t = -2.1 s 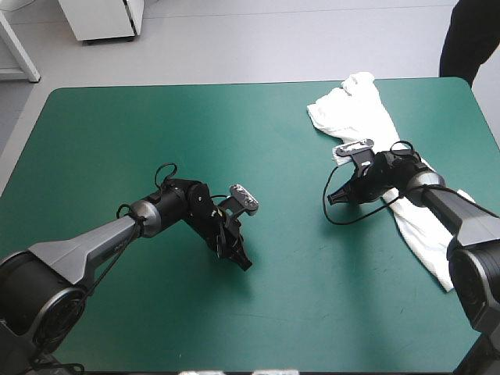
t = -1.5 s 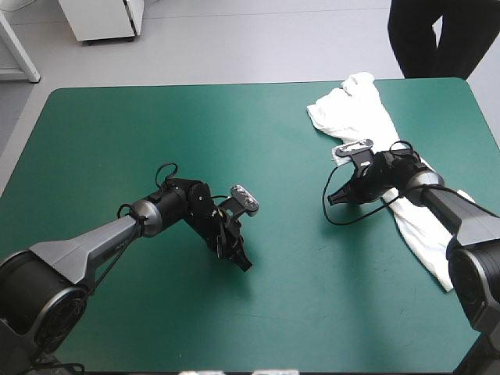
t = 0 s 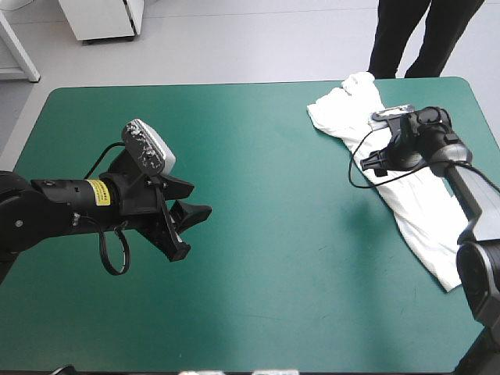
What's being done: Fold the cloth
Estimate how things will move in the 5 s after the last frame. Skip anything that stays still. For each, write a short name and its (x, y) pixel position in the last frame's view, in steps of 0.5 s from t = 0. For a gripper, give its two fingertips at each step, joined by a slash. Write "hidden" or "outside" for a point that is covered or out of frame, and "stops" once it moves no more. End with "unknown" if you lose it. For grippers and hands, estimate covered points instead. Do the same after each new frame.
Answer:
white T-shirt: (397, 178) (397, 178) (382, 183) (365, 189) (334, 206) (294, 230) (280, 237) stops
left gripper: (195, 186)/(212, 209) (193, 188)/(212, 209) (184, 188)/(203, 208) (172, 187)/(193, 206) (166, 187)/(187, 205) (162, 185)/(185, 204) (161, 178)/(180, 194) (174, 170)/(187, 180) (198, 168)/(212, 175) (215, 176)/(227, 187) (221, 181)/(225, 185)
right gripper: (373, 153)/(380, 175) (378, 143)/(382, 164) (355, 154)/(358, 169) (326, 169)/(330, 177) (285, 200)/(288, 205) (247, 250)/(251, 254) (241, 257)/(252, 268) (250, 234)/(271, 256) (273, 234)/(295, 259) (286, 234)/(309, 261) (289, 237)/(311, 265)

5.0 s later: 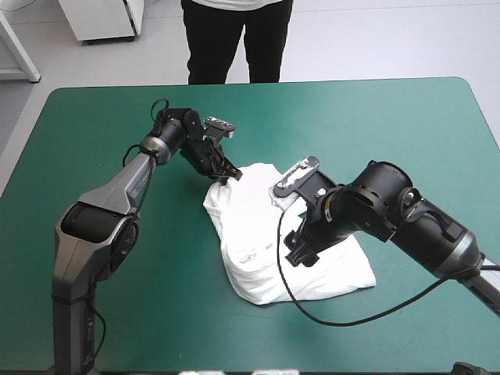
white T-shirt: (280, 237) (280, 237) (280, 237) (280, 237) (270, 215) (261, 193) (288, 183) (235, 220) (250, 239) (257, 236) (265, 233)
left gripper: (221, 181)/(225, 185) (223, 182)/(227, 186) (224, 182)/(228, 186) (224, 182)/(228, 186) (203, 150)/(207, 154) (182, 118)/(185, 122) (128, 83)/(130, 87) outside (128, 53)/(130, 57) (160, 74)/(167, 77) (192, 95)/(203, 96)
right gripper: (287, 237)/(310, 265) (324, 257)/(344, 282) (333, 267)/(347, 287) (341, 277)/(349, 292) (349, 243)/(355, 253) (358, 208)/(361, 214) (407, 129)/(409, 137) (487, 130)/(490, 137) (390, 145)/(391, 151) (372, 142)/(375, 155) (355, 139)/(359, 159)

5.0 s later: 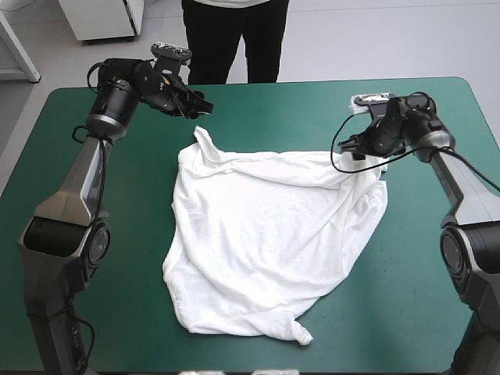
white T-shirt: (265, 233) (265, 233) (265, 233) (265, 233) (265, 233) (265, 233) (265, 233) (268, 228) (271, 222) (229, 162) (233, 237)
left gripper: (193, 96)/(205, 97) (175, 85)/(187, 91) (167, 176)/(170, 199) (174, 236)/(174, 263) (176, 250)/(180, 271) (175, 263)/(178, 269) (176, 265)/(179, 270) (175, 248)/(178, 252) (172, 225)/(175, 229) (42, 66)/(47, 76) (25, 111)/(32, 122)
right gripper: (354, 139)/(359, 159) (385, 111)/(389, 137) (373, 142)/(381, 171) (372, 162)/(382, 191) (373, 164)/(383, 191) (366, 172)/(372, 195) (368, 187)/(371, 205) (376, 191)/(378, 202) (385, 190)/(388, 195) (464, 93)/(465, 101) (484, 122)/(482, 134)

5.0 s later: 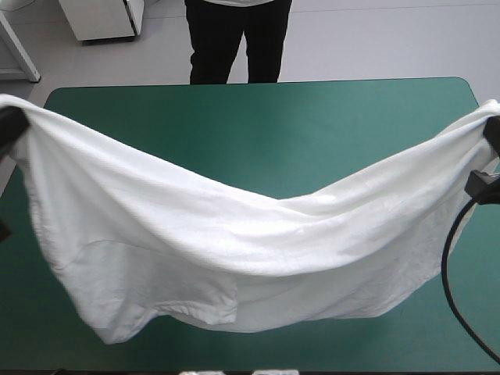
white T-shirt: (231, 237) (270, 230) (277, 221) (283, 212) (285, 209) stops
left gripper: (21, 109)/(28, 121) (129, 148)/(132, 154) (154, 146)/(156, 151) (176, 143)/(179, 146) (184, 142)/(191, 146) (177, 128)/(185, 133) (173, 134)/(181, 143) (178, 178)/(182, 195) (182, 223)/(183, 246) (181, 241)/(182, 261) (178, 250)/(180, 260)
right gripper: (487, 120)/(484, 132) (417, 179)/(418, 185) (393, 163)/(396, 168) (371, 145)/(374, 150) (359, 135)/(360, 145) (384, 114)/(387, 135) (401, 113)/(407, 141) (402, 149)/(409, 179) (404, 186)/(412, 217) (405, 196)/(415, 228) (407, 197)/(417, 229)

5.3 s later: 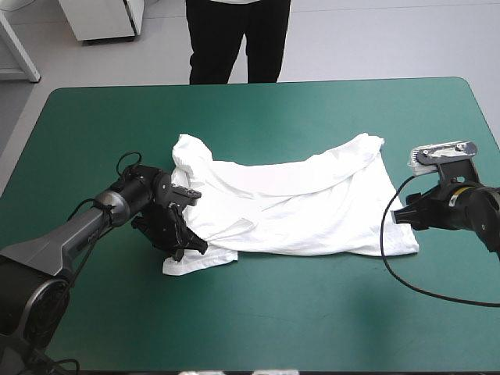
white T-shirt: (284, 208) (237, 202) (205, 200) (195, 199) stops
left gripper: (176, 255)/(179, 260) (97, 190)/(100, 195) (57, 173)/(60, 179) (63, 143)/(70, 164) (139, 172)/(129, 202) (222, 264)/(218, 286) (248, 277)/(237, 293) (245, 281)/(240, 289) (243, 283)/(241, 287) (243, 283)/(241, 287) (241, 287)/(239, 291)
right gripper: (408, 197)/(419, 229) (398, 198)/(410, 230) (376, 203)/(391, 233) (368, 200)/(383, 230) (369, 195)/(384, 227) (372, 195)/(387, 225) (365, 193)/(381, 221) (345, 175)/(358, 200) (322, 173)/(334, 195) (310, 184)/(317, 196) (315, 181)/(319, 186)

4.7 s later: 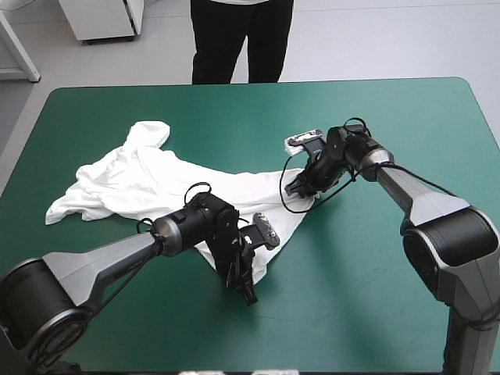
white T-shirt: (194, 199) (201, 198) (221, 169) (254, 131) (261, 118) (269, 105) (274, 98) (278, 94) (282, 95) (284, 130) (281, 170)
left gripper: (243, 283)/(241, 287) (240, 290)/(238, 294) (178, 196)/(180, 201) (85, 83)/(89, 92) outside outside outside outside (190, 49)/(192, 53) (196, 129)/(196, 134) (181, 235)/(180, 240)
right gripper: (307, 189)/(311, 195) (322, 175)/(326, 179) (359, 116)/(361, 121) (434, 26)/(431, 36) outside outside outside outside (385, 71)/(387, 76) (376, 144)/(379, 149) (377, 225)/(380, 230)

